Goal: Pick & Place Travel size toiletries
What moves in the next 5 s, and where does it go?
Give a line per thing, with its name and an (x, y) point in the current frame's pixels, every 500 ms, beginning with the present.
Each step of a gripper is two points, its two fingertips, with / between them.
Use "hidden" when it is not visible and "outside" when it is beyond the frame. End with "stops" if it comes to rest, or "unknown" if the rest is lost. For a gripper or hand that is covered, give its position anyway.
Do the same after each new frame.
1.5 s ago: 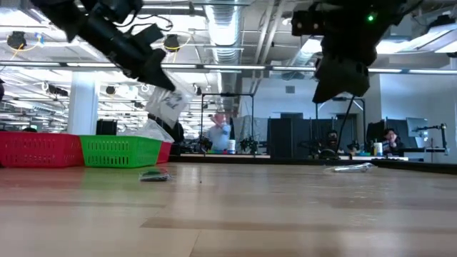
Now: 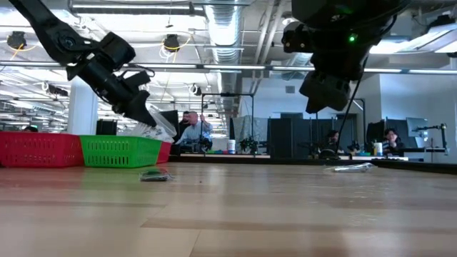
small clear toiletry packet: (351, 168) (351, 168) (351, 168) (351, 168) (351, 168) (351, 168) (351, 168) (350, 167) (349, 166) (335, 154) (305, 125)
robot's left gripper: (154, 124)/(154, 124) (150, 124)/(152, 124) (149, 110)/(156, 110) (169, 86)/(173, 83) (179, 73)/(181, 69) (183, 70)/(184, 65) (183, 69)/(185, 64) (183, 68)/(185, 63) (183, 67)/(185, 62) (183, 67)/(185, 61) (185, 64)/(186, 58)
robot's right gripper: (308, 112)/(310, 106) (306, 112)/(309, 106) (315, 109)/(318, 103) (340, 138)/(341, 131) (358, 146)/(358, 144) (355, 151)/(353, 149) (357, 152)/(352, 150) (357, 157)/(353, 155) (366, 179)/(360, 176) (357, 171)/(355, 171) (334, 156)/(333, 155)

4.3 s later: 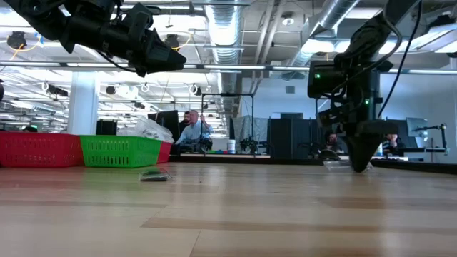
small clear toiletry packet: (348, 166) (317, 136) (286, 107) (261, 82) (238, 58) (219, 39) (214, 39) (212, 39) (205, 41) (178, 53) (141, 81)
robot's left gripper: (183, 67)/(185, 61) (184, 66)/(185, 61) (186, 58)/(186, 51) (187, 48)/(186, 40) (202, 37)/(201, 29) (212, 34)/(211, 25) (214, 33)/(213, 24) (213, 27)/(213, 23) (213, 27)/(213, 23) (184, 45)/(185, 41) (148, 68)/(150, 66)
robot's right gripper: (357, 172)/(355, 171) (353, 168)/(352, 168) (302, 128)/(301, 129) (249, 69)/(248, 69) (228, 37)/(228, 39) (217, 37)/(217, 39) (212, 40)/(211, 42) (209, 41)/(209, 42) (208, 38)/(207, 42) (221, 43)/(218, 50) (237, 66)/(234, 71)

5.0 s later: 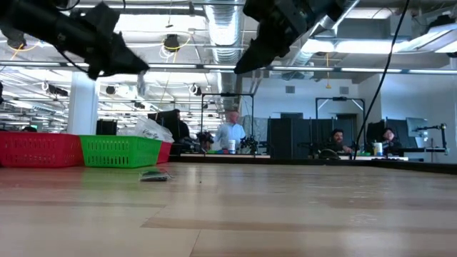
small clear toiletry packet: (141, 81) (108, 96) (74, 113) (57, 124) hidden hidden hidden hidden hidden hidden hidden
black comb in clear wrapper: (156, 176) (156, 176) (156, 176) (156, 176) (156, 176) (156, 176) (156, 176) (156, 176) (156, 176) (170, 176) (183, 176)
robot's left gripper: (148, 68)/(150, 66) (116, 89)/(119, 88) (81, 108)/(85, 107) (67, 122)/(71, 123) (65, 123)/(71, 124) (82, 120)/(86, 121) (139, 118)/(138, 116) (145, 147)/(143, 146) (138, 169)/(135, 168) (152, 175)/(149, 174) (165, 178)/(163, 176)
robot's right gripper: (237, 66)/(234, 71) (248, 85)/(245, 89) (253, 94)/(250, 98) (254, 89)/(250, 93) (256, 85)/(251, 91) (255, 85)/(251, 91) (252, 72)/(247, 79) (243, 113)/(239, 118) (220, 131)/(219, 134) (219, 141)/(218, 143) (214, 169)/(215, 171)

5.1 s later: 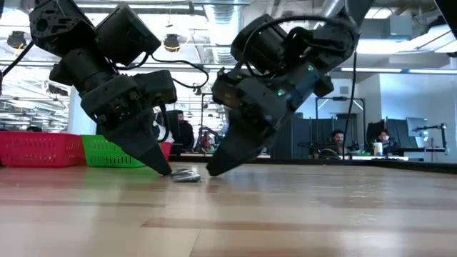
black comb in clear wrapper: (185, 176) (176, 176) (173, 177) (174, 177) (176, 176) (180, 176) (185, 176) (191, 176) (193, 175) (195, 169) (189, 166)
robot's left gripper: (167, 177)/(165, 175) (172, 174)/(171, 173) (173, 173)/(173, 171) (175, 170)/(175, 170) (181, 166)/(181, 166) (174, 168)/(174, 167) (167, 189)/(167, 189) (168, 192)/(168, 192) (169, 191)/(169, 191) (177, 188)/(177, 188) (181, 180)/(181, 180)
robot's right gripper: (209, 171)/(210, 175) (196, 179)/(198, 187) (186, 172)/(187, 174) (188, 143)/(188, 144) (213, 160)/(213, 161) (210, 156)/(212, 163) (196, 167)/(201, 177) (207, 176)/(212, 186) (202, 173)/(208, 184) (194, 167)/(199, 176) (196, 168)/(196, 169)

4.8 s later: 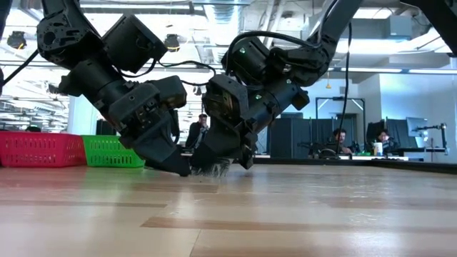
black comb in clear wrapper: (189, 166) (189, 166) (174, 126) (166, 114) (159, 102) (156, 102) (152, 102) (149, 102) (127, 99) (118, 133) (119, 134)
robot's left gripper: (179, 186)/(179, 186) (179, 156)/(179, 155) (188, 83)/(188, 83) (180, 57)/(180, 56) (165, 80)/(164, 74) (155, 97)/(153, 89) (151, 92)/(150, 91) (146, 98)/(146, 97) (130, 96)/(130, 96) (121, 128)/(121, 128) (122, 128)/(122, 128)
robot's right gripper: (196, 169)/(196, 170) (196, 165)/(196, 165) (179, 125)/(179, 125) (170, 105)/(170, 105) (166, 100)/(166, 101) (162, 93)/(162, 93) (162, 93)/(162, 93) (168, 99)/(168, 102) (176, 108)/(176, 111) (182, 112)/(182, 115) (201, 105)/(200, 107)

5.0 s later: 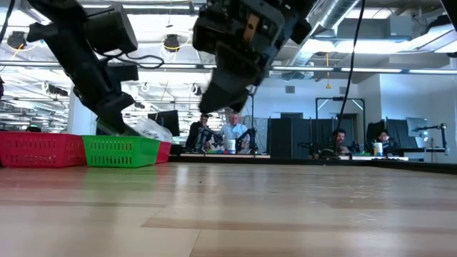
black comb in clear wrapper: (119, 134) (118, 153) hidden hidden hidden hidden hidden hidden hidden hidden hidden
robot's left gripper: (122, 128)/(122, 128) (120, 129)/(124, 132) (127, 110)/(133, 112) (138, 66)/(139, 61) (122, 69)/(117, 61) (109, 40)/(100, 33) (89, 12)/(71, 1) (115, 43)/(105, 35) (118, 61)/(109, 54) (120, 70)/(110, 64) (120, 69)/(111, 63)
robot's right gripper: (201, 105)/(200, 107) (217, 97)/(216, 98) (230, 94)/(229, 95) (274, 75)/(274, 76) (293, 82)/(292, 83) (314, 85)/(314, 85) (318, 86)/(317, 87) (318, 106)/(317, 107) (321, 131)/(321, 132) (323, 156)/(323, 157) (304, 170)/(304, 170)

